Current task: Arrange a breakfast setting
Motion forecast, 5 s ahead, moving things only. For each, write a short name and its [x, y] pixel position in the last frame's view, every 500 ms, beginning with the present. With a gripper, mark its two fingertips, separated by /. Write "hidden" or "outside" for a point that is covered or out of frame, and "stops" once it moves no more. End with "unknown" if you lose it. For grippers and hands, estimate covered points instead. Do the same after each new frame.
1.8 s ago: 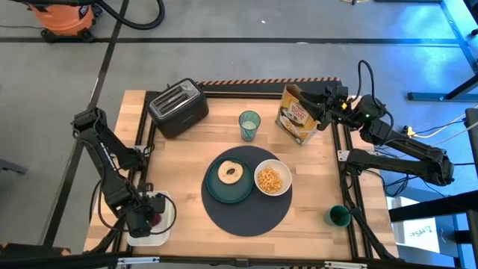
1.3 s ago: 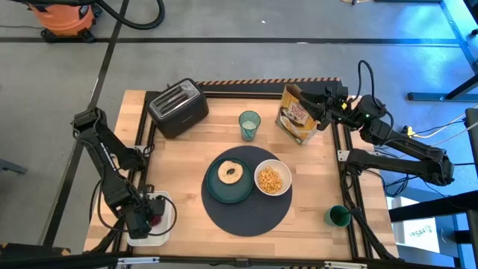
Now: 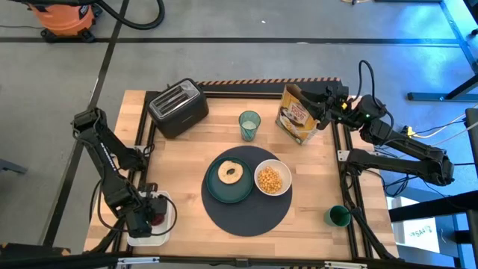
red apple: [156, 217] [152, 213] [178, 199] [198, 195] [217, 192] [233, 189] stops
robot's left gripper: [157, 213]/[157, 215] [150, 217]/[150, 218] [178, 196]/[178, 196] [227, 177]/[227, 177] [231, 183]/[231, 183] [233, 183]/[232, 187] [249, 157]/[249, 162] [243, 147]/[243, 152] [240, 141]/[239, 147] [240, 143]/[239, 149] [235, 144]/[234, 150]
robot's right gripper: [300, 98]/[302, 92] [300, 98]/[302, 92] [302, 96]/[303, 91] [313, 100]/[312, 95] [304, 126]/[303, 122] [310, 128]/[308, 121] [313, 134]/[315, 127] [310, 164]/[312, 155] [347, 207]/[351, 197] [355, 207]/[361, 197] [353, 212]/[359, 203]

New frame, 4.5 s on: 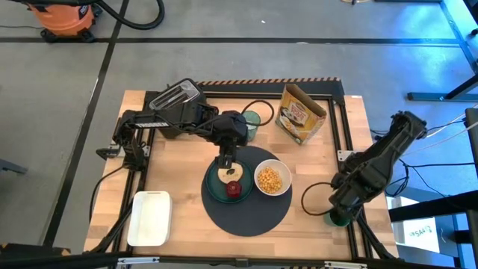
spoon with teal handle: hidden hidden hidden hidden hidden hidden hidden hidden hidden [317, 195] [314, 178]
dark green cup: [338, 217] [338, 217] [338, 217] [338, 217] [338, 217] [338, 217] [338, 217] hidden hidden [322, 202] [322, 202]
robot's left gripper: [240, 143]/[239, 149] [235, 144]/[234, 150] [235, 144]/[235, 150] [235, 144]/[235, 150] [235, 144]/[235, 150] [235, 144]/[235, 150] [235, 144]/[235, 150] [235, 144]/[235, 150] [236, 144]/[236, 150] [238, 146]/[237, 151] [248, 149]/[248, 155]
robot's right gripper: [355, 207]/[361, 197] [353, 212]/[359, 203] [353, 210]/[358, 203] [356, 212]/[361, 205] [355, 212]/[361, 206] [355, 212]/[361, 206] [358, 211]/[361, 208] [358, 212]/[359, 212] [360, 215]/[360, 215] [358, 207]/[358, 207] [332, 194]/[332, 193]

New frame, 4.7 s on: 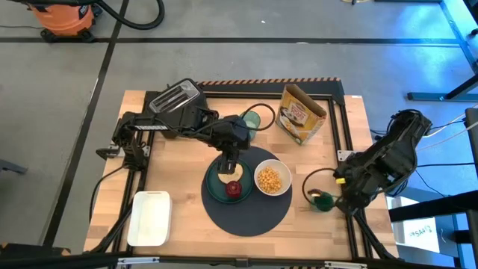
spoon with teal handle: [317, 195] [312, 166] [307, 137] [303, 125] [300, 124] [297, 124] [296, 123] [295, 122] [278, 126] [238, 139] [205, 165]
robot's left gripper: [243, 148]/[242, 154] [254, 145]/[254, 151] [288, 111]/[289, 117] [298, 122]/[297, 128] [298, 116]/[297, 118] [298, 108]/[298, 108] [298, 107]/[297, 108] [298, 106]/[297, 108] [288, 122]/[288, 122] [240, 144]/[240, 144] [207, 165]/[207, 165]
robot's right gripper: [350, 202]/[350, 202] [312, 174]/[312, 174] [310, 139]/[310, 139] [304, 137]/[304, 137] [301, 132]/[301, 132] [307, 124]/[308, 124] [306, 123]/[306, 123] [303, 124]/[303, 124] [308, 120]/[313, 114] [320, 109]/[327, 102] [325, 104]/[332, 98]

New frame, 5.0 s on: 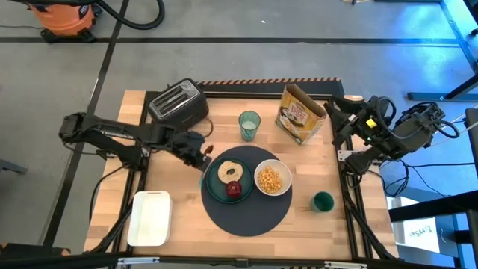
spoon with teal handle: [205, 165] [202, 175] [204, 180] [207, 183] stops
robot's left gripper: [207, 165]/[207, 165] [202, 175]/[202, 175] [203, 176]/[203, 176] [209, 183]/[209, 183] [208, 184]/[211, 183] [208, 166]/[209, 165] [219, 138]/[218, 140] [203, 145]/[203, 145] [195, 146]/[195, 146] [194, 148]/[194, 148] [192, 152]/[192, 152]
robot's right gripper: [325, 104]/[332, 98] [323, 106]/[330, 100] [323, 106]/[330, 100] [323, 107]/[329, 101] [325, 110]/[330, 103] [321, 124]/[324, 117] [288, 150]/[288, 149] [296, 147]/[296, 147] [300, 145]/[300, 145] [303, 147]/[303, 147] [302, 150]/[302, 150]

